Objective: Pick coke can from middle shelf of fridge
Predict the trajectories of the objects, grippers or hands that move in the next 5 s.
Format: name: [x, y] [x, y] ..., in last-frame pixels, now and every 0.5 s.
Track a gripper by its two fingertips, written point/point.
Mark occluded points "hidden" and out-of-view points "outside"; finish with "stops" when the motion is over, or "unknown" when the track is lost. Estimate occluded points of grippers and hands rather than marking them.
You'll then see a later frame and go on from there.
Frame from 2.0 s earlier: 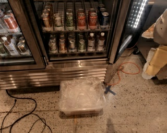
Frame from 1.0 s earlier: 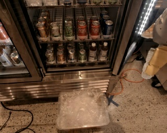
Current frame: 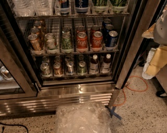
red Coca-Cola can: [97, 41] [99, 48] [100, 56] stops
red Coca-Cola can: [95, 34] [96, 41] [98, 48] stops
blue Pepsi can: [111, 40] [114, 48] [117, 56] stops
robot gripper: [142, 35]/[144, 77] [142, 35]/[144, 77] [143, 35]/[145, 77] [138, 38]/[139, 81] [134, 41]/[133, 85] [127, 43]/[126, 88] [117, 45]/[117, 91] [117, 46]/[116, 91] [115, 49]/[110, 95] [112, 56]/[102, 100] [112, 65]/[98, 103]

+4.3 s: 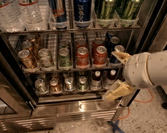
robot gripper: [112, 53]/[104, 99] [112, 62]/[99, 102] [112, 71]/[95, 106] [113, 77]/[92, 107] [115, 78]/[90, 104] [119, 81]/[91, 101] [115, 76]/[84, 97] [107, 69]/[75, 94] [106, 70]/[75, 93] [107, 70]/[75, 92] [109, 67]/[75, 88]

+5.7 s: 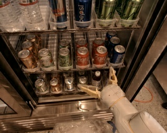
robot gripper: [111, 67]/[78, 86] [110, 67]/[79, 85] [105, 68]/[82, 81] [108, 67]/[80, 83] [104, 68]/[83, 79] [108, 66]/[83, 79] [111, 64]/[83, 78] [110, 63]/[85, 75] [108, 62]/[88, 70] [109, 56]/[88, 64] [109, 54]/[88, 61]

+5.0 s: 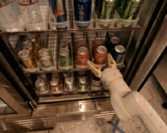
red Coca-Cola can: [100, 56] [100, 56] [100, 56] [100, 56] [101, 55] [101, 56] [101, 55] [102, 55] [102, 54] [102, 53] [101, 55]
robot gripper: [109, 54]/[88, 61] [109, 52]/[89, 58] [111, 49]/[91, 54] [110, 49]/[91, 54] [108, 50]/[92, 54] [108, 50]/[92, 54] [108, 50]/[92, 53] [109, 49]/[93, 53] [109, 48]/[93, 52] [109, 46]/[93, 52] [108, 47]/[92, 55]

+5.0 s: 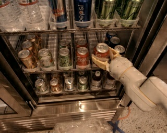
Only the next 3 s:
red Coca-Cola can: [101, 55] [101, 60] [99, 65] [98, 66] [94, 67] [85, 71] [76, 76]
robot gripper: [108, 47]/[92, 55] [106, 52]/[92, 61] [105, 56]/[90, 67] [103, 56]/[88, 68] [99, 57]/[85, 70] [88, 60]/[76, 75] [76, 64]/[66, 81]

